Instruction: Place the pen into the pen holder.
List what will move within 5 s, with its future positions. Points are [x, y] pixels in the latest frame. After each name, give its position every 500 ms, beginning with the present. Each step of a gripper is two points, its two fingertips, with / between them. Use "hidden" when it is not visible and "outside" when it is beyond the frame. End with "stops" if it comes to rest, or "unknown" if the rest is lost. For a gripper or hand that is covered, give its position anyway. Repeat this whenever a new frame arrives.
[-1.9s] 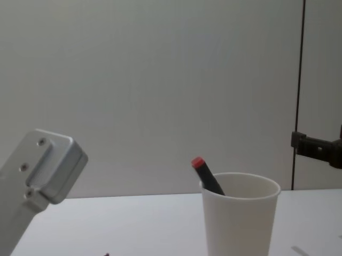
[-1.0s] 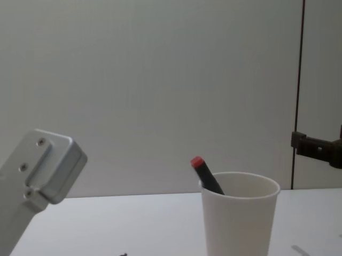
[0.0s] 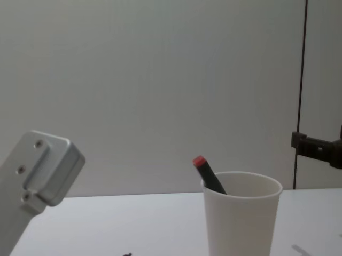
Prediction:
black ballpoint pen: hidden hidden hidden [102, 88] [134, 29] [149, 25] [141, 43] [146, 56] [151, 60] stops
left gripper: outside outside outside [98, 79]/[111, 84] [129, 20]/[142, 25] [144, 16]/[157, 20] [135, 35]/[148, 38] [139, 47]/[153, 51] [144, 51]/[157, 55] stops
right gripper: [293, 140]/[341, 132] [293, 140]/[341, 132] [293, 140]/[341, 132] [293, 140]/[341, 132] [278, 127]/[326, 119] [242, 91]/[288, 86] [229, 54]/[272, 63] [236, 37]/[267, 68] [248, 20]/[260, 73] [237, 11]/[249, 67] [205, 21]/[228, 64]

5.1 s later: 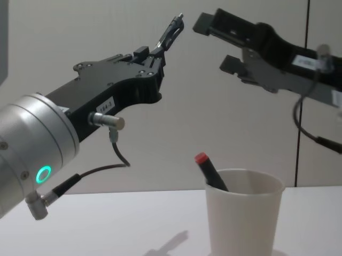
black ballpoint pen: [152, 61] [152, 61] [152, 61] [152, 61] [152, 61] [152, 61] [151, 62] [150, 64] [150, 67] [150, 68] [153, 65]
right gripper: [198, 23]/[224, 63] [181, 15]/[209, 58] [164, 15]/[192, 60] [150, 16]/[178, 64] [141, 16]/[169, 65] [133, 17]/[162, 67] [134, 25]/[154, 60] [137, 35]/[146, 50] [139, 39]/[144, 48] [139, 39]/[145, 49] [141, 35]/[147, 45]

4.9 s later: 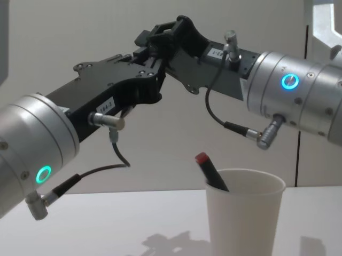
black ballpoint pen: [151, 69] [163, 47] [175, 26] hidden hidden hidden [272, 18] [279, 49] [282, 108] [284, 163] [285, 134]
left gripper: [145, 53]/[161, 57] [135, 53]/[173, 57] [126, 53]/[185, 58] [123, 52]/[185, 57] stops
right gripper: [139, 39]/[145, 49] [151, 19]/[157, 29] [162, 0]/[168, 9] outside outside outside outside [250, 45]/[260, 46] [248, 93]/[257, 91] [248, 151]/[256, 145] [249, 125]/[257, 118]

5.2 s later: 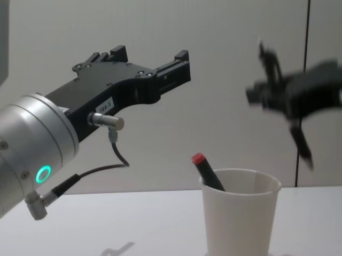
black ballpoint pen: [285, 104] [292, 4] [284, 22] [262, 38] [239, 54] [237, 126] [235, 198] stops
right gripper: [248, 96]/[256, 90] outside [246, 8]/[255, 6] [226, 26]/[235, 23] [206, 44]/[215, 41] [199, 61]/[213, 55] [192, 77]/[211, 69] [187, 79]/[221, 64] [212, 73]/[251, 53] [281, 89]/[319, 65] outside

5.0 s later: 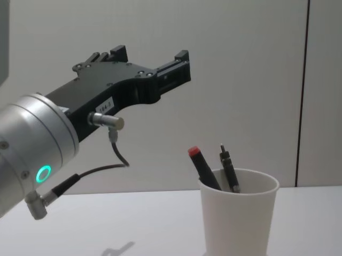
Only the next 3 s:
left gripper: [122, 52]/[185, 57] [125, 81]/[181, 92] [122, 107]/[173, 122] [120, 112]/[169, 127] stops
right gripper: outside outside outside outside [310, 143]/[341, 134] [293, 141]/[341, 133] [293, 141]/[341, 133]

